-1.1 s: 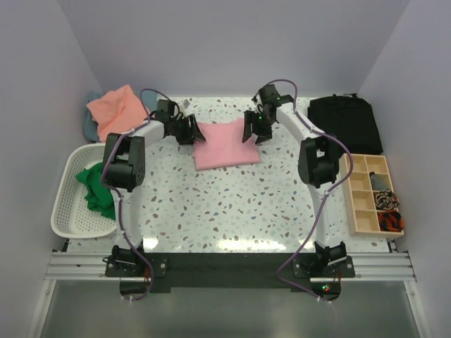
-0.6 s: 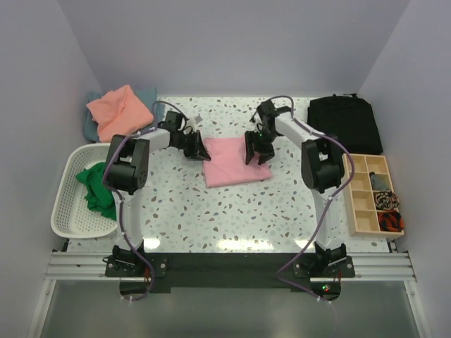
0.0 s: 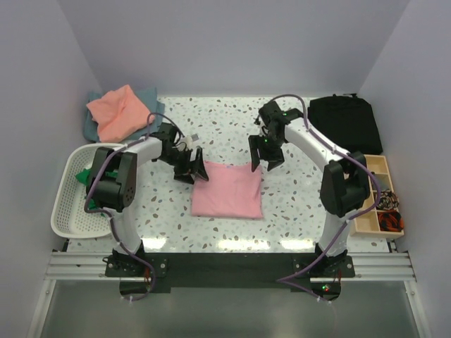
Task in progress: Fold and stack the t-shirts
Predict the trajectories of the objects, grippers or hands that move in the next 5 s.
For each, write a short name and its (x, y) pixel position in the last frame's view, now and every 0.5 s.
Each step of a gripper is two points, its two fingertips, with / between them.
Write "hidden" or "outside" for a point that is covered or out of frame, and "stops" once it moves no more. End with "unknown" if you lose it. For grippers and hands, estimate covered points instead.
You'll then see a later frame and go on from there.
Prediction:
folded pink t-shirt: (228, 190) (229, 190) (233, 189) (235, 189) (231, 181) (223, 160) (199, 131) (164, 113) (148, 113) (138, 114) (136, 114)
robot's left gripper: (194, 183)/(208, 179) (193, 193)/(208, 190) (203, 194)/(215, 189) (209, 192)/(219, 185) (215, 192)/(217, 191) (209, 164)/(209, 164) (184, 118)/(184, 118) (148, 101)/(148, 101) (126, 94)/(126, 94) (98, 125)/(111, 119) (79, 107)/(101, 95)
robot's right gripper: (253, 170)/(267, 170) (251, 181)/(266, 181) (253, 193)/(267, 194) (253, 191)/(265, 196) (246, 192)/(256, 198) (253, 184)/(266, 188) (256, 166)/(270, 168) (252, 165)/(267, 167) (246, 169)/(261, 170) (246, 171)/(260, 173) (243, 167)/(264, 168)

